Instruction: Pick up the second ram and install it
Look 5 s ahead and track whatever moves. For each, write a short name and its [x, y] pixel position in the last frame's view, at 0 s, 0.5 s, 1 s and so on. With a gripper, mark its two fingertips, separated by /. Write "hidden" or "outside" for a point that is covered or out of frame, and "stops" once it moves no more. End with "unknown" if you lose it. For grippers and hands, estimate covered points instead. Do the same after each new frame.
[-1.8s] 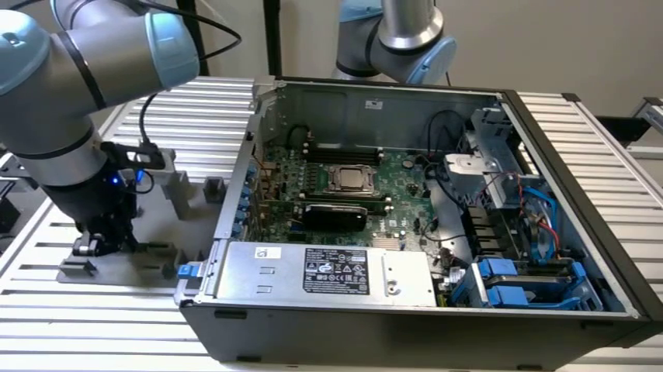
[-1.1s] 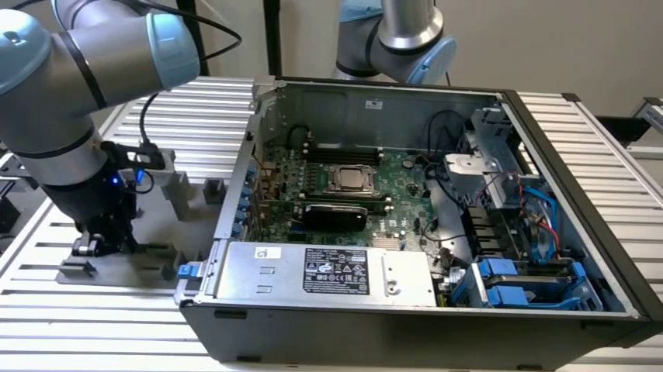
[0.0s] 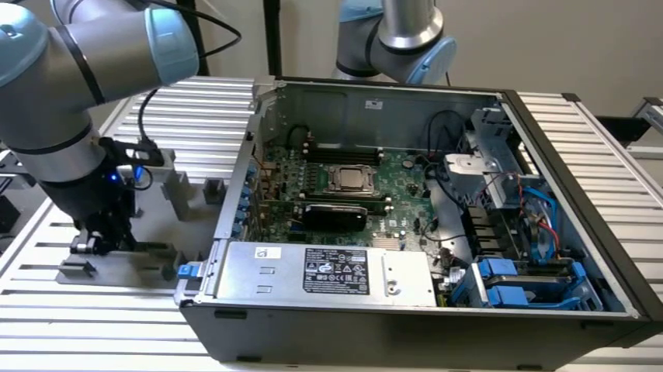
green RAM stick: [124, 247] [119, 240] [114, 232] [108, 223] [102, 215] [95, 205] [88, 191] [92, 176] [98, 160] [108, 146] [119, 134]
gripper: [128, 250]/[128, 250] [125, 244]/[125, 244] [119, 236]/[119, 236] [113, 226]/[113, 226] [106, 216]/[106, 216] [100, 205]/[100, 205] [97, 193]/[97, 193] [99, 179]/[99, 179] [107, 164]/[107, 164] [119, 149]/[119, 149] [134, 135]/[134, 135]

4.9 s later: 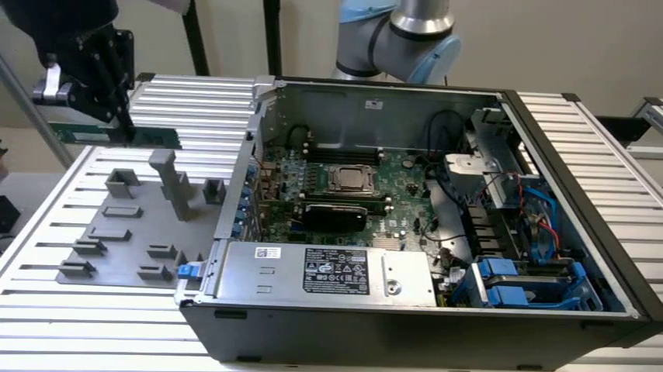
green RAM stick: [115, 135] [136, 130] [156, 125] [177, 119] [198, 114] [218, 111] [239, 108] [258, 105] [275, 105] [291, 105] [308, 105]
gripper: [130, 137]/[130, 137] [148, 126]/[148, 126] [169, 121]/[169, 121] [191, 119]/[191, 119] [213, 119]/[213, 119] [235, 117]/[235, 117] [254, 113]/[254, 113] [271, 110]/[271, 110] [287, 109]/[287, 109] [301, 109]/[301, 109] [317, 109]/[317, 109]

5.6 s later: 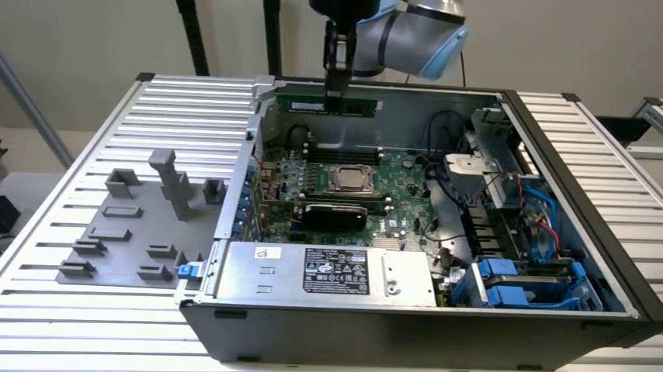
green RAM stick: [327, 105] [334, 108] [341, 111] [348, 113] [354, 116] [354, 119] [353, 123] [352, 126] [351, 130] [351, 135] [350, 140]
gripper: [335, 111]/[335, 111] [351, 114]/[351, 114] [359, 119]/[359, 119] [359, 120]/[359, 120] [359, 120]/[359, 120] [359, 120]/[359, 120] [358, 123]/[358, 123] [357, 128]/[357, 128] [356, 133]/[356, 133] [355, 138]/[355, 138] [354, 143]/[354, 143]

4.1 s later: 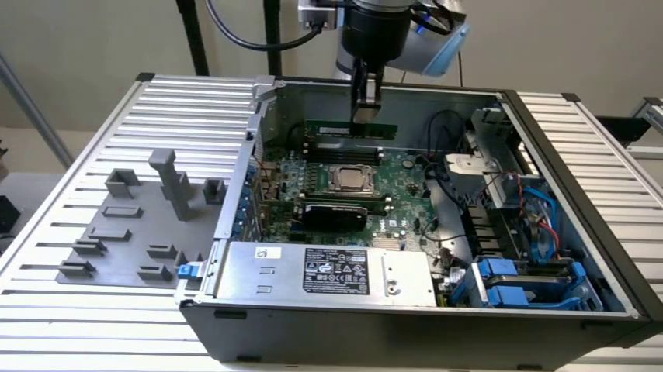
green RAM stick: [351, 130] [350, 136] [350, 141] [349, 146] [348, 152] [348, 157] [348, 161] [347, 166] [347, 170] [347, 175] [347, 180]
gripper: [356, 134]/[356, 134] [355, 139]/[355, 139] [354, 144]/[354, 144] [353, 149]/[353, 149] [353, 155]/[353, 155] [353, 161]/[353, 161] [353, 166]/[353, 166] [352, 171]/[352, 171] [352, 175]/[352, 175] [351, 179]/[351, 179] [351, 183]/[351, 183]

